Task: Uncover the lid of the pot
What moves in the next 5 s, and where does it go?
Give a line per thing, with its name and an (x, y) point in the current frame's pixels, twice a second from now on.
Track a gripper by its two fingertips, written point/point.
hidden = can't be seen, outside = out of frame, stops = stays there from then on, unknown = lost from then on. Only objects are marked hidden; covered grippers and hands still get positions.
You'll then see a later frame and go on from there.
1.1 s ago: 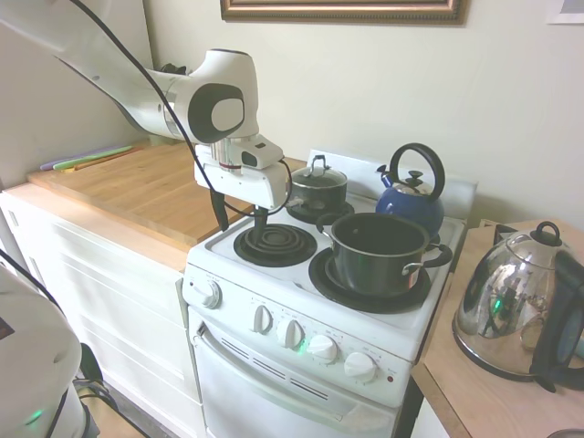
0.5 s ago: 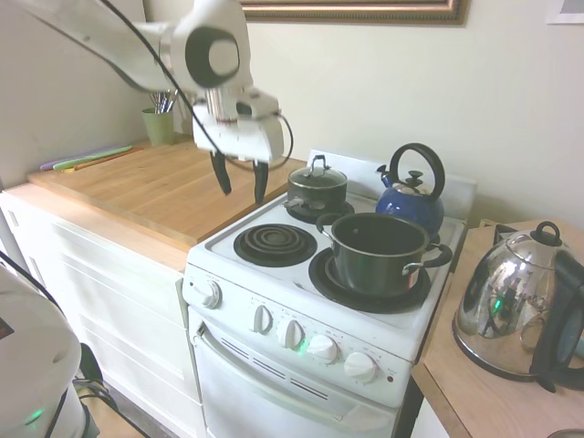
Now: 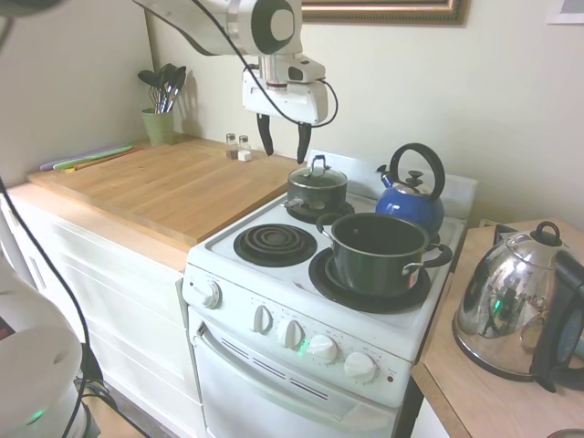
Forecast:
glass pot lid with handle: (318, 175) (318, 175) (318, 175) (318, 175) (318, 175) (318, 175) (300, 166) (257, 143) (234, 142) (229, 160) (224, 179)
gripper: (269, 187)/(249, 184) (289, 183)/(271, 178) (297, 186)/(280, 181) (296, 191)/(279, 186) (294, 190)/(284, 187) (290, 190)/(286, 189) (290, 187)/(290, 187) (260, 159)/(260, 159) (213, 174)/(213, 174) (218, 199)/(218, 199) (214, 201)/(214, 201)

